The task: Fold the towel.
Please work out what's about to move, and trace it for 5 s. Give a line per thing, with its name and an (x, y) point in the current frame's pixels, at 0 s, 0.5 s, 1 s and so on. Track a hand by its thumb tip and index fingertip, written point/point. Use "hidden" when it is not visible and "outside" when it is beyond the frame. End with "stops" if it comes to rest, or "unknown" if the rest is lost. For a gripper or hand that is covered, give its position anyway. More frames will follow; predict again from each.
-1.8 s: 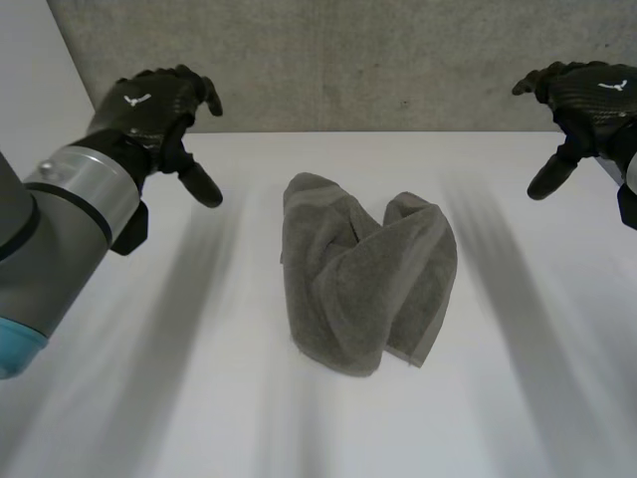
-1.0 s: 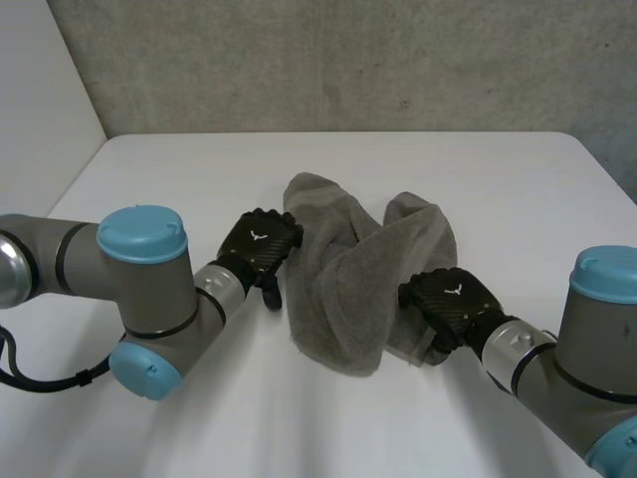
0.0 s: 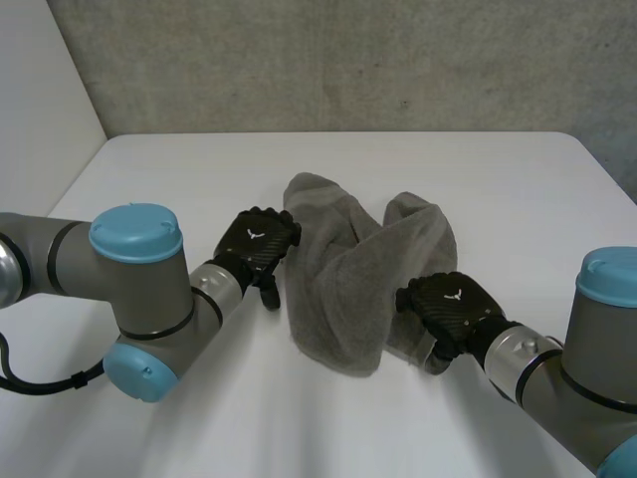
gray towel: (362, 274) (362, 273) (362, 272) (381, 273) (386, 277) stops
left hand: (273, 307)/(297, 245) (273, 307)/(297, 245) (273, 308)/(297, 245) (276, 293)/(298, 232) (281, 298)/(300, 245) (292, 285)/(309, 237) (305, 266)/(318, 223) (316, 259)/(331, 206) (286, 270)/(300, 225) (269, 273)/(280, 242) (277, 267)/(288, 239)
right hand: (433, 370)/(400, 310) (426, 355)/(400, 311) (418, 339)/(400, 313) (502, 283)/(491, 263) (520, 283)/(508, 263) (518, 288)/(506, 268) (518, 288)/(505, 269) (515, 291)/(502, 271) (508, 298)/(496, 277) stops

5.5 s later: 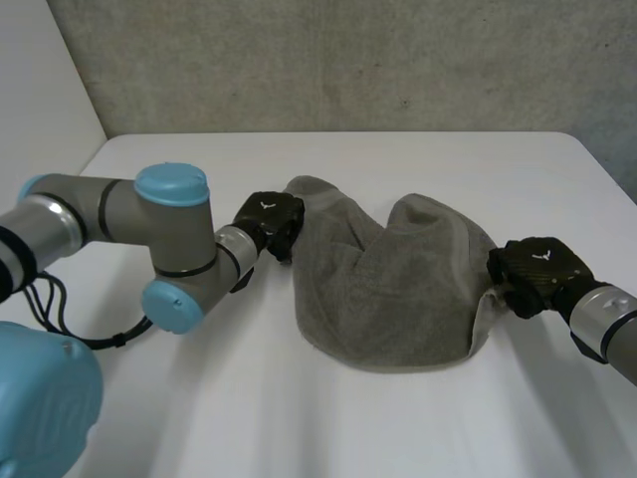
gray towel: (385, 281) (386, 280) (373, 266) (344, 159) (316, 93) (308, 249) (323, 253) (323, 257) (320, 252) stops
left hand: (286, 261)/(296, 237) (305, 278)/(320, 253) (265, 228)/(275, 207) outside outside (233, 255)/(245, 229) (218, 246)/(230, 227) (221, 262)/(234, 235) (210, 265)/(226, 211) (221, 290)/(249, 250) (224, 281)/(245, 248)
right hand: (508, 301)/(496, 281) (507, 299)/(495, 279) (517, 228)/(502, 211) outside outside (448, 258)/(427, 239) (505, 254)/(491, 237) (513, 251)/(501, 235) (507, 264)/(495, 248) (500, 276)/(488, 259) (503, 271)/(491, 254)

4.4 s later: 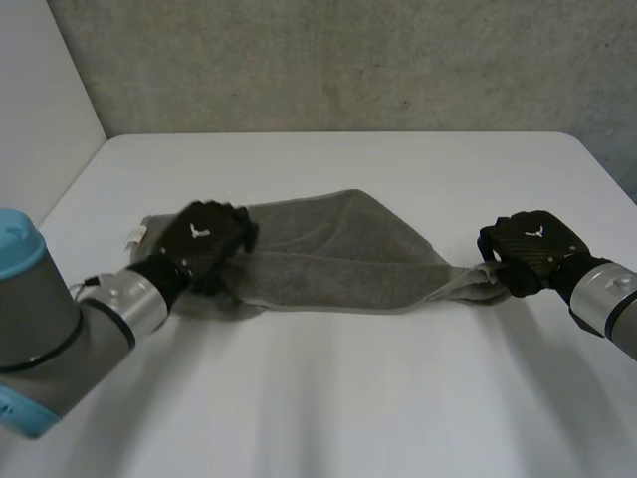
gray towel: (317, 256) (317, 252) (318, 248) (318, 244) (351, 225) (355, 191) (337, 102) (337, 185) (340, 239) stops
left hand: (221, 292)/(250, 250) (223, 282)/(246, 248) (226, 273)/(242, 246) (228, 264)/(238, 244) (175, 149)/(186, 117) (180, 180)/(186, 157) (223, 129)/(237, 115) (211, 205)/(228, 179) (206, 280)/(226, 247) (239, 292)/(255, 268) (253, 327)/(267, 291)
right hand: (500, 277)/(488, 260) (502, 272)/(490, 255) (505, 267)/(493, 250) (508, 262)/(496, 245) (547, 131)/(534, 108) (502, 177)/(487, 158) (470, 126)/(453, 110) (485, 204)/(469, 186) (498, 284)/(483, 266) (492, 296)/(478, 278) (492, 300)/(477, 283)

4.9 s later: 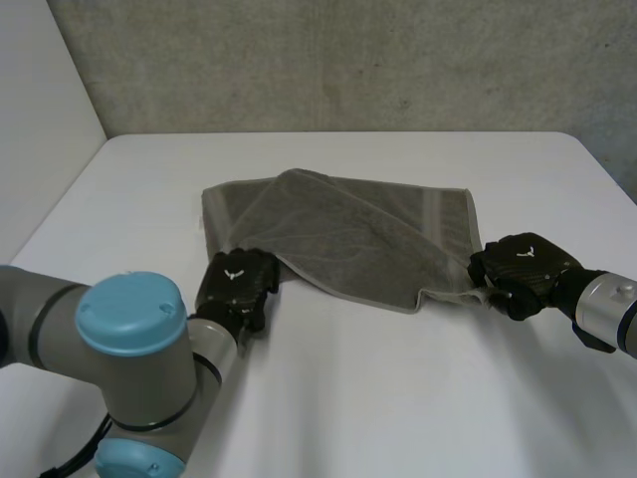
gray towel: (340, 239) (340, 239) (339, 240) (338, 239) (337, 238) (373, 164) (358, 174) (348, 192) (338, 209) (355, 247) (359, 239)
left hand: (258, 329)/(273, 292) (235, 322)/(245, 289) (212, 315)/(217, 286) (197, 305)/(199, 279) (186, 293)/(188, 269) (82, 68)/(92, 42) (142, 86)/(147, 68) (142, 157)/(151, 137) (142, 228)/(154, 206) (166, 214)/(178, 194) (206, 204)/(220, 178)
right hand: (492, 300)/(477, 283) (491, 302)/(476, 285) (490, 305)/(476, 288) (493, 296)/(480, 279) (500, 281)/(486, 264) outside (538, 52)/(525, 30) (532, 134)/(519, 115) (526, 216)/(513, 199) (576, 194)/(564, 173) (534, 200)/(519, 167)

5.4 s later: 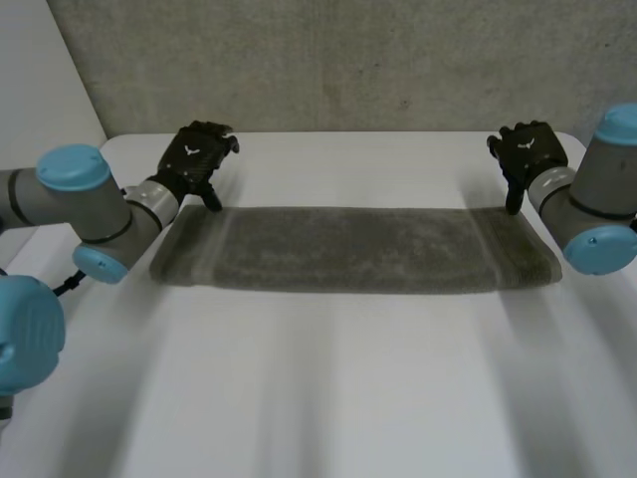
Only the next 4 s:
gray towel: (355, 249) (355, 249) (359, 249) (399, 256) (434, 267) (388, 269) (378, 271) (378, 274) (378, 277)
left hand: (217, 209)/(237, 151) (193, 213)/(205, 143) (194, 243)/(196, 168) (189, 244)/(189, 169) (189, 246)/(189, 170) (190, 248)/(191, 173) (191, 247)/(192, 172) stops
right hand: (513, 212)/(492, 151) (519, 240)/(489, 166) (535, 290)/(506, 234) (555, 278)/(535, 243) outside (343, 251)/(302, 183) (348, 269)/(314, 210) (354, 291)/(328, 244) (358, 309)/(340, 271)

